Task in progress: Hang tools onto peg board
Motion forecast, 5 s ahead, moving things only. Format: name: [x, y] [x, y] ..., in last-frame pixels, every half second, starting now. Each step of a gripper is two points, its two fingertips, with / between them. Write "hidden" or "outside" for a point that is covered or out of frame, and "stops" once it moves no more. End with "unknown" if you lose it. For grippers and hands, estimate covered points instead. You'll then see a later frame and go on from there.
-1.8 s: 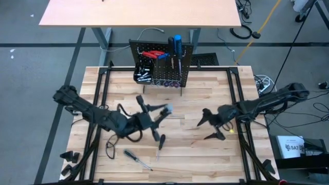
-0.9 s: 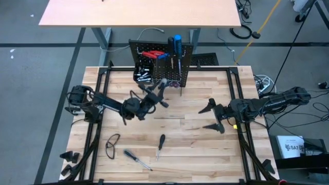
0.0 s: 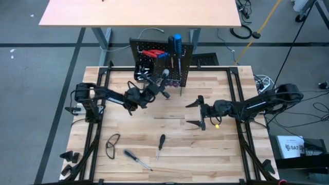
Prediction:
grey-handled screwdriver: [164, 77] [166, 78] [166, 78] [167, 81] [169, 86] [168, 92] [165, 95] [165, 94] [167, 89] [169, 84] [164, 77]
robot's left gripper: [164, 71]/[168, 74] [165, 73]/[169, 76] [165, 73]/[169, 76] [165, 73]/[169, 76] [169, 80]/[172, 83] [166, 86]/[169, 89] [168, 93]/[170, 96] [169, 93]/[171, 95] [166, 90]/[170, 93] [139, 86]/[146, 92] [128, 81]/[134, 89]
robot's right gripper: [186, 121]/[185, 107] [184, 129]/[181, 115] [181, 130]/[178, 117] [181, 130]/[178, 117] [183, 127]/[180, 113] [177, 104]/[181, 90] [168, 101]/[174, 89] [169, 97]/[174, 89] [172, 95]/[174, 92] [171, 88]/[174, 84] [166, 81]/[168, 78]

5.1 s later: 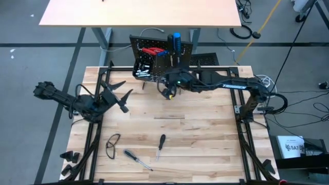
grey-handled screwdriver: [162, 76] [160, 77] [159, 78] [159, 78] [159, 79] [159, 79] [159, 79] [159, 79] [160, 80] stops
robot's left gripper: [127, 81]/[133, 89] [127, 82]/[133, 89] [126, 80]/[132, 87] [118, 66]/[125, 74] [127, 56]/[131, 63] [129, 49]/[130, 57] [131, 45]/[131, 52] [137, 48]/[138, 55] [141, 57]/[140, 64] stops

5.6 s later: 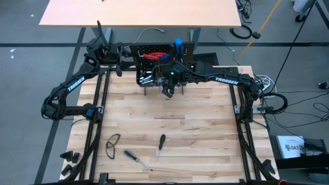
grey and black screwdriver: [136, 159] [136, 159] [136, 159] [136, 159] [136, 159] [136, 159] [136, 159] [137, 159] [137, 157] [140, 154] [143, 149]
robot's left gripper: [137, 55]/[137, 63] [126, 53]/[129, 60] [123, 68]/[125, 77] [132, 86]/[130, 95] [134, 96]/[131, 105] [133, 104]/[130, 114] [130, 97]/[128, 107] [126, 92]/[126, 101] stops
robot's right gripper: [164, 86]/[169, 77] [167, 86]/[172, 76] [166, 101]/[170, 91] [159, 117]/[164, 109] [158, 131]/[167, 128] [143, 150]/[148, 142] [137, 154]/[140, 143] [136, 158]/[139, 148] [135, 158]/[138, 147] [141, 150]/[144, 140] [139, 155]/[144, 145]

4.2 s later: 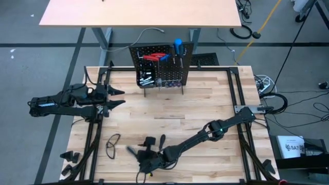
grey and black screwdriver: [138, 157] [141, 152] [145, 147] [151, 137] [160, 122] [169, 108] [169, 109] [165, 113] [162, 112] [161, 110] [159, 111]
small black screwdriver: [161, 145] [161, 145] [160, 145] [160, 147] [161, 148] [161, 150] [161, 154] stops
robot's left gripper: [126, 93]/[126, 101] [126, 92]/[126, 101] [126, 93]/[126, 102] [125, 89]/[126, 97] [122, 88]/[124, 96] [119, 91]/[117, 100] [135, 98]/[134, 106] [154, 104]/[154, 114] [162, 106]/[161, 117] [163, 106]/[163, 113] [161, 107]/[161, 112]
robot's right gripper: [138, 154]/[140, 144] [137, 154]/[141, 143] [144, 151]/[149, 142] [141, 142]/[142, 139] [140, 126]/[141, 123] [174, 100]/[175, 97] [173, 116]/[172, 113] [164, 115]/[163, 113] [162, 113]/[162, 110] [162, 113]/[161, 110] [163, 115]/[161, 107]

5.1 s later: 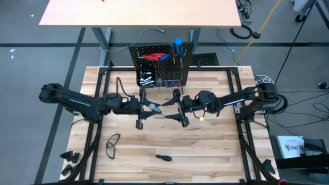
grey and black screwdriver: [158, 111] [153, 116] [158, 112] [160, 110] [160, 109] [160, 103] [159, 96] [160, 90] [162, 87] stops
robot's left gripper: [160, 106]/[160, 112] [159, 112]/[159, 116] [164, 110]/[164, 115] [164, 109]/[164, 114] [164, 106]/[164, 113] [152, 96]/[154, 107] [141, 93]/[144, 103] [141, 94]/[144, 104] [140, 94]/[144, 104] [141, 94]/[144, 104] [139, 91]/[143, 100]
robot's right gripper: [164, 116]/[162, 106] [164, 117]/[162, 104] [161, 117]/[160, 105] [159, 112]/[159, 104] [159, 110]/[160, 106] [163, 104]/[163, 100] [157, 97]/[158, 93] [159, 88]/[161, 85] [161, 85]/[163, 81] stops

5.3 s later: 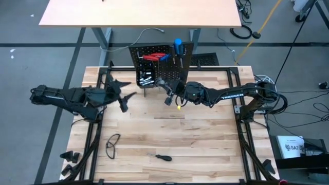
robot's left gripper: [132, 83]/[137, 92] [125, 72]/[130, 80] [127, 72]/[132, 80] [125, 61]/[130, 69] [135, 60]/[137, 68] [139, 67]/[140, 74] [141, 69]/[142, 76] [142, 70]/[143, 78] stops

